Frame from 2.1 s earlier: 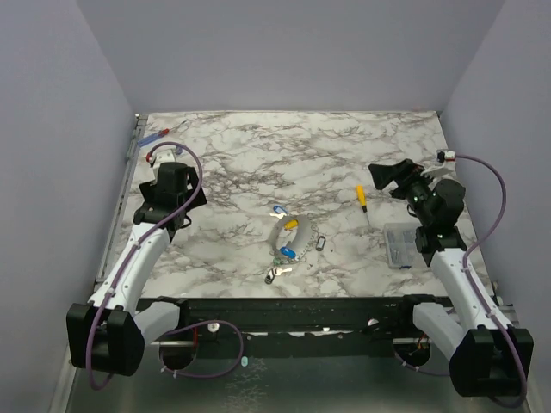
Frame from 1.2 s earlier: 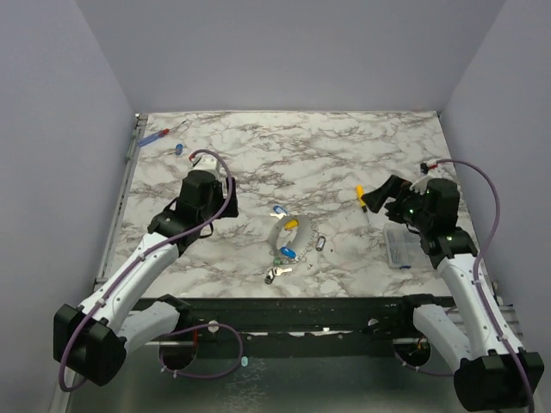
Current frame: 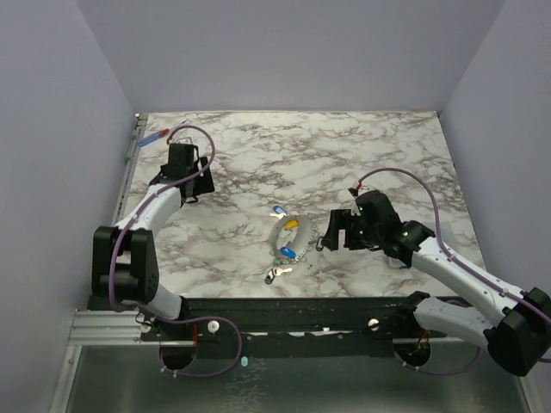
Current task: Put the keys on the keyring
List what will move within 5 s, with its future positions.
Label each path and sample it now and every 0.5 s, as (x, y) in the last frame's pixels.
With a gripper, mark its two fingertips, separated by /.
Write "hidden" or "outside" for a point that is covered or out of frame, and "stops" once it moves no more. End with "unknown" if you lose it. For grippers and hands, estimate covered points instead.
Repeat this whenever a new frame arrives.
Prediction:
single key with blue tag: hidden hidden hidden hidden hidden (202, 196) (216, 210) (229, 225) (234, 231) stops
robot's left gripper: (184, 191)/(208, 186) (168, 150)/(191, 142) (166, 140)/(185, 132) (173, 146)/(179, 142) (175, 156)/(180, 153) (206, 195)/(212, 192) (219, 217)/(239, 210) (202, 206)/(227, 205) (205, 205)/(229, 205) stops
robot's right gripper: (322, 241)/(346, 241) (324, 242)/(349, 241) (324, 244)/(349, 243) (324, 245)/(349, 244) (325, 243)/(349, 241) (325, 241)/(350, 240) (322, 225)/(348, 225) (311, 207)/(330, 206) (307, 212)/(319, 212) (309, 213)/(315, 213) (309, 214)/(311, 214)

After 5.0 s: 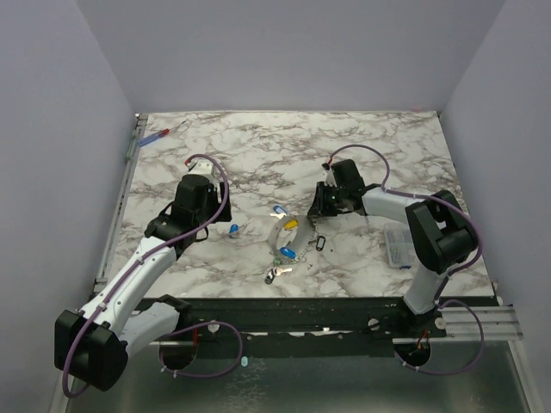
metal keyring disc with tagged keys: (292, 239) (291, 240) (292, 238) (301, 225) (307, 221) (304, 229) (302, 230) (317, 239) (308, 244) (305, 250) (314, 248)
robot's left gripper: (206, 204)/(230, 205) (206, 204)/(230, 205) (206, 204)/(229, 205) (206, 202)/(229, 202) (206, 200)/(230, 201) (228, 197)/(249, 204) (256, 187)/(266, 202) (273, 188)/(277, 198) (296, 205)/(297, 216) (308, 218)/(308, 228) (309, 214)/(310, 223)
robot's right gripper: (309, 214)/(312, 214) (309, 215)/(309, 215) (310, 206)/(310, 206) (313, 193)/(313, 193) (308, 196)/(308, 196) (319, 205)/(319, 205) (317, 204)/(317, 204) (316, 214)/(316, 214) (314, 222)/(314, 222) stops

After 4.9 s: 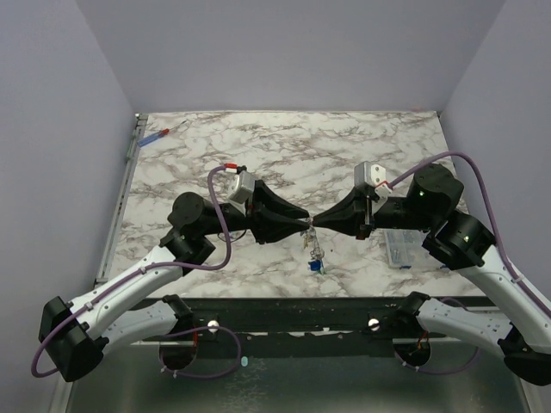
metal keyring disc with tagged keys: (315, 249) (307, 247) (309, 247) (315, 242) (313, 243) (314, 242) (308, 246) (303, 245) (300, 244) (298, 243) (295, 239)
robot's left gripper: (309, 214)/(310, 224) (310, 212)/(310, 219) (310, 212)/(310, 219) (311, 211)/(311, 218) (312, 214)/(312, 214) (313, 215)/(313, 215) (308, 218)/(308, 218) (301, 218)/(301, 218) (298, 216)/(298, 216) (298, 214)/(298, 214) (297, 211)/(297, 211)
robot's right gripper: (313, 221)/(313, 221) (313, 221)/(313, 221) (313, 220)/(313, 220) (314, 216)/(314, 216) (312, 212)/(312, 212) (322, 219)/(326, 199) (325, 219)/(328, 206) (313, 220)/(314, 210) (310, 222)/(309, 212) (304, 221)/(304, 213) (301, 218)/(300, 213)

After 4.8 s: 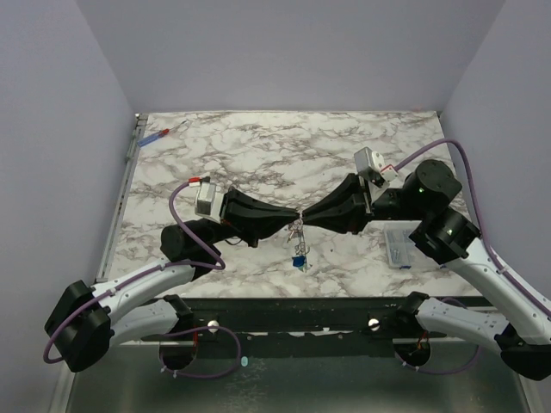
metal keyring disc with tagged keys: (298, 242) (291, 236) (291, 230) (293, 232) (293, 236) (289, 235) (297, 228) (295, 227) (296, 218) (292, 215) (288, 216)
robot's left gripper: (297, 213)/(297, 213) (294, 206)/(294, 206) (291, 198)/(291, 198) (289, 202)/(290, 205) (291, 208)/(291, 208) (288, 204)/(288, 204) (294, 196)/(294, 196) (295, 191)/(295, 191) (294, 183)/(294, 183) (284, 182)/(284, 182) (282, 183)/(282, 183)
robot's right gripper: (303, 220)/(302, 214) (297, 213)/(297, 210) (294, 202)/(294, 202) (294, 206)/(294, 206) (295, 206)/(295, 206) (292, 206)/(294, 195) (288, 201)/(290, 192) (301, 174)/(320, 151) (319, 203)/(330, 175) (307, 200)/(308, 183) (298, 192)/(298, 180)

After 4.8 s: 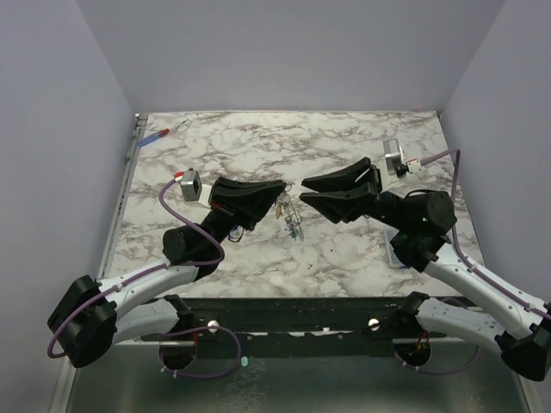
metal keyring disc with tagged keys: (289, 214) (287, 218) (284, 222) (283, 222) (284, 221) (283, 226) (283, 231) (294, 224) (311, 224) (322, 229) (332, 237)
robot's left gripper: (283, 182)/(283, 182) (281, 183)/(281, 183) (281, 183)/(281, 183) (280, 183)/(280, 183) (279, 183)/(279, 183) (277, 184)/(277, 190) (253, 183)/(253, 209) (227, 179)/(244, 189) (232, 203)/(257, 199) (227, 215)/(247, 213) (228, 227)/(242, 224)
robot's right gripper: (303, 194)/(303, 181) (292, 193)/(292, 183) (290, 191)/(289, 184) (284, 187)/(283, 183) (283, 188)/(283, 188) (280, 196)/(280, 196) (288, 204)/(288, 204) (300, 202)/(300, 202) (317, 195)/(317, 195) (337, 205)/(337, 205) (344, 207)/(344, 207)

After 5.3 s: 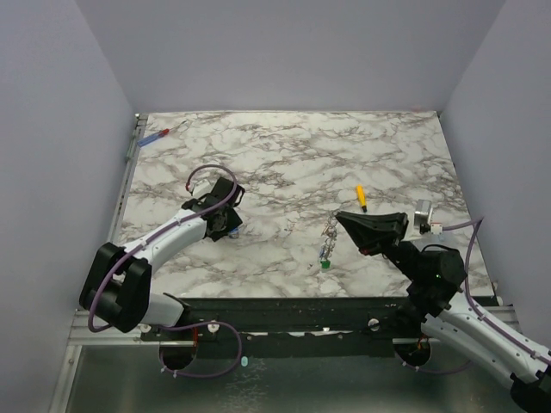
single key with blue tag: (234, 231) (234, 231) hidden hidden hidden hidden hidden (233, 206) (244, 205) (268, 209) (282, 207)
robot's left gripper: (224, 232)/(235, 224) (224, 230)/(233, 219) (230, 242)/(238, 230) (230, 239)/(236, 230) (229, 238)/(234, 231) (233, 231)/(233, 231) (231, 226)/(231, 226) (231, 209)/(231, 209) (241, 196)/(241, 196) (270, 200)/(270, 200) (286, 196)/(286, 196)
robot's right gripper: (339, 212)/(339, 212) (343, 216)/(343, 216) (347, 219)/(347, 219) (347, 219)/(348, 219) (347, 219)/(347, 219) (347, 220)/(347, 220) (344, 220)/(344, 220) (338, 220)/(338, 220) (334, 220)/(334, 220) (330, 220)/(330, 220) (329, 215)/(329, 215)

